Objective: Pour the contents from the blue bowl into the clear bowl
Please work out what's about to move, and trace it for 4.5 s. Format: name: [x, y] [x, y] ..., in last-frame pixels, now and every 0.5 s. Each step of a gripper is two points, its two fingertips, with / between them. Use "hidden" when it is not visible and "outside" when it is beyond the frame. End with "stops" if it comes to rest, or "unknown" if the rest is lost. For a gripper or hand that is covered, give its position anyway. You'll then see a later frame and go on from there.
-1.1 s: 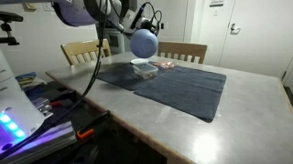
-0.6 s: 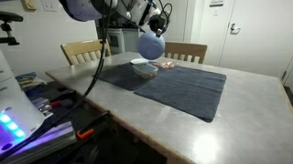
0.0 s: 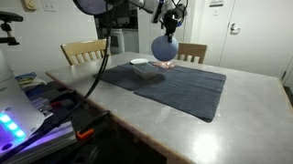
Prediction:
blue bowl: [165, 48] [173, 49] [176, 51] [181, 52] [183, 56] [185, 59] [185, 66] [184, 66] [181, 70] [180, 71]
gripper: [170, 42]/[169, 43] [175, 45]/[175, 45] [175, 48]/[175, 49] [178, 50]/[178, 50] [180, 52]/[180, 52] [180, 57]/[180, 57] [179, 63]/[180, 64] [179, 64]/[180, 64] [177, 63]/[181, 67] [177, 59]/[182, 65]

